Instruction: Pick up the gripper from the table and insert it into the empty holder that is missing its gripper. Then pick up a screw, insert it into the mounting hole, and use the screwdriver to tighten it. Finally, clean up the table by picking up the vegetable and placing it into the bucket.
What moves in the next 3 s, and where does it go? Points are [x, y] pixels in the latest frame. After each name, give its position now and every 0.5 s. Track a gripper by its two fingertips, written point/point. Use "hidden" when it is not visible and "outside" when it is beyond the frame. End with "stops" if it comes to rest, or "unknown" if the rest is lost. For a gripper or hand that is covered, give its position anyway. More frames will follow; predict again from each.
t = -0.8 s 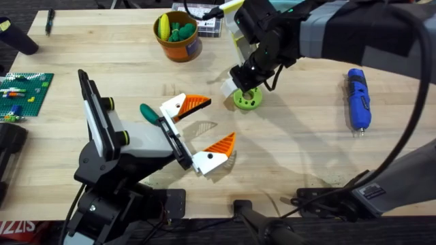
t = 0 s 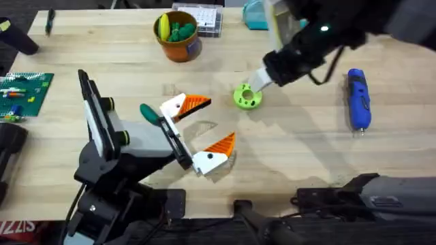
right gripper: [251, 88]/[270, 58] [251, 104]/[276, 78] [243, 107]/[261, 83] [240, 108]/[257, 86] [243, 105]/[255, 90] [246, 101]/[252, 94] [247, 101]/[251, 95]

